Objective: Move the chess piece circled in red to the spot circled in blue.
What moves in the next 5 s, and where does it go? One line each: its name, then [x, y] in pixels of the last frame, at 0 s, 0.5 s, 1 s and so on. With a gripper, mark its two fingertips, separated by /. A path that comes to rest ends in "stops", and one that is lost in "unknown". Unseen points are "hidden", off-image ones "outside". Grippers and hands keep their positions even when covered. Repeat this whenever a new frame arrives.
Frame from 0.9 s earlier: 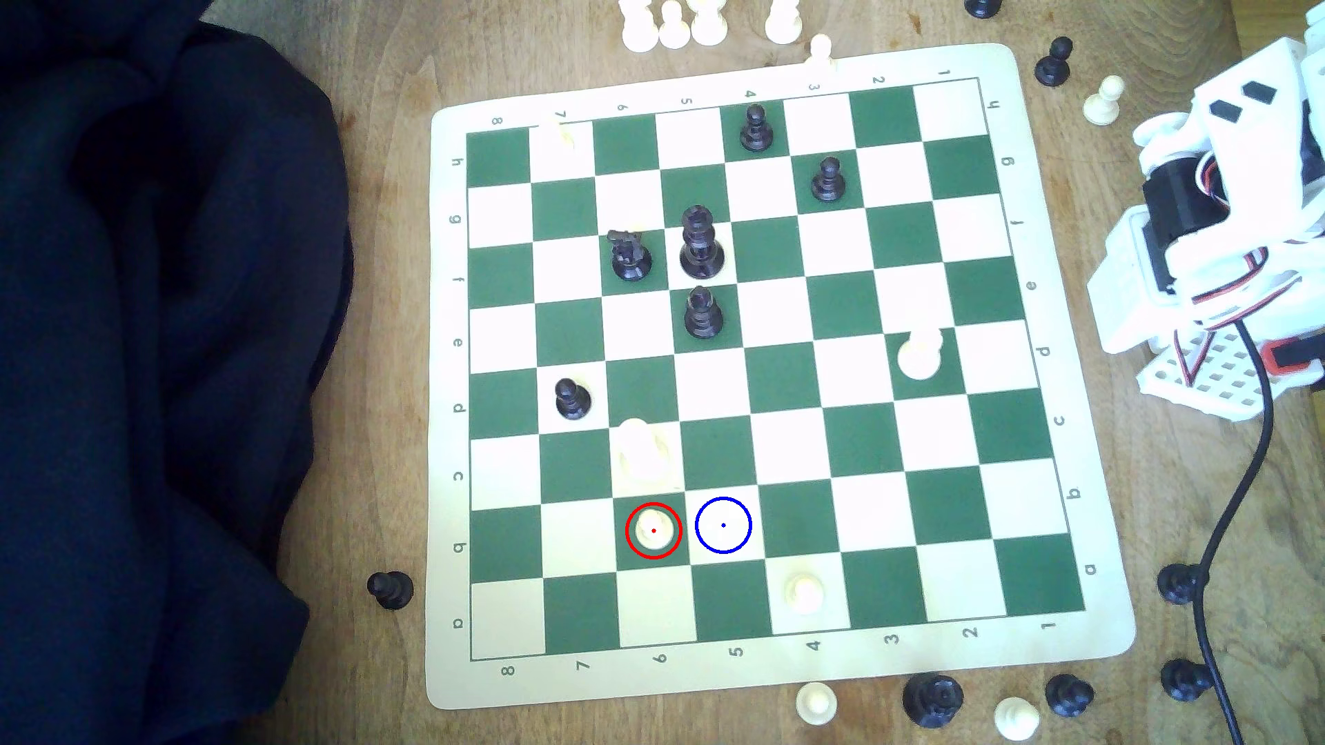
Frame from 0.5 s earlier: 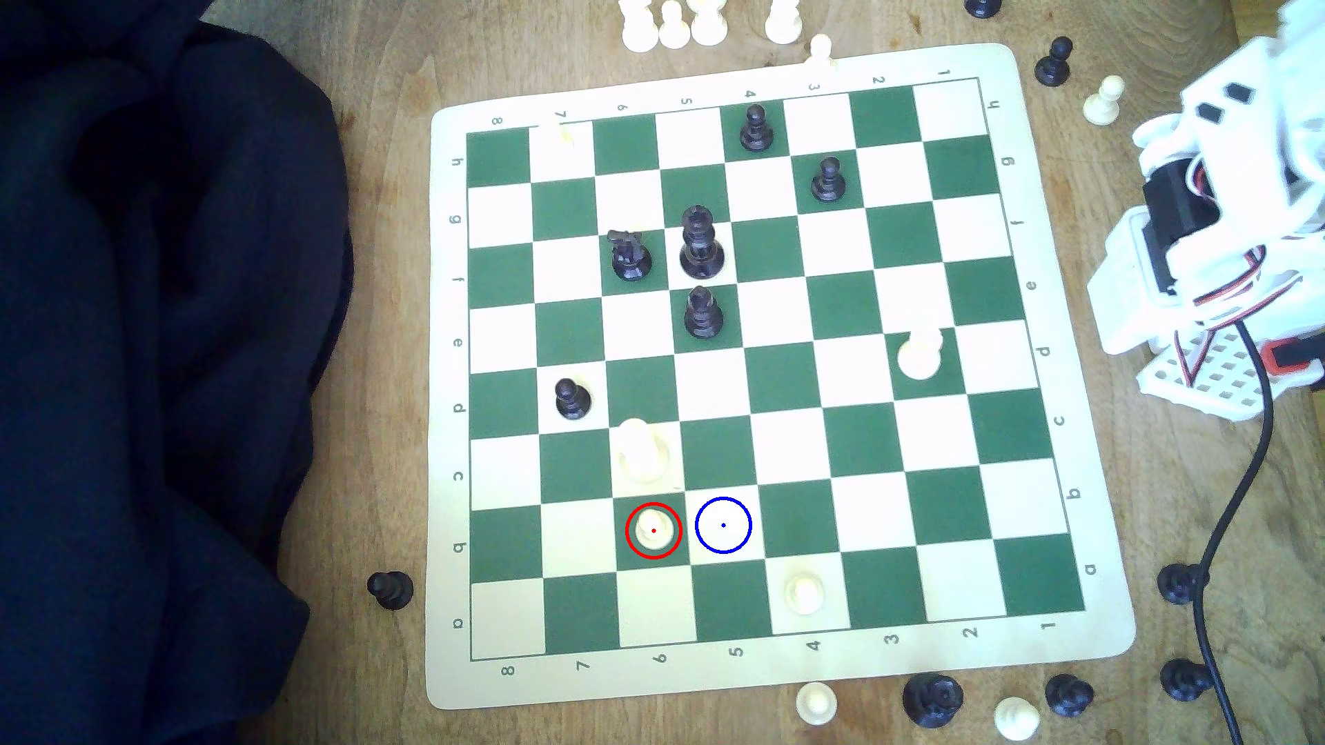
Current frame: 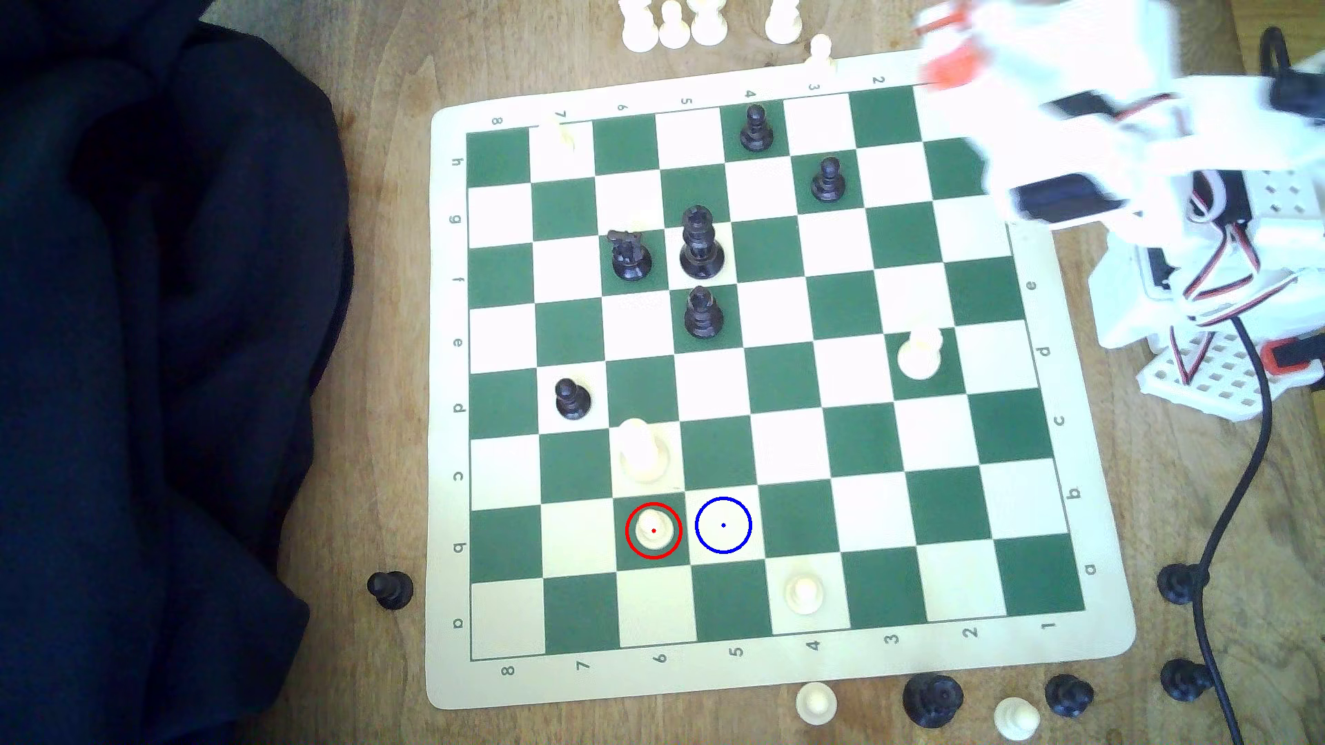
white pawn: [654, 530] [654, 530] [654, 530] [654, 530] [654, 530] [654, 530] [654, 530] [654, 529] [656, 522] [681, 510] [712, 515]
gripper: [898, 66]/[898, 66] [769, 260]/[769, 260] [776, 453]/[776, 452] [736, 536]/[730, 521] [671, 526]/[663, 498] [666, 536]/[658, 509] [650, 545]/[642, 514] [642, 549]/[638, 534] [635, 555]/[631, 542] [694, 532]/[689, 519] [707, 546]/[703, 534]

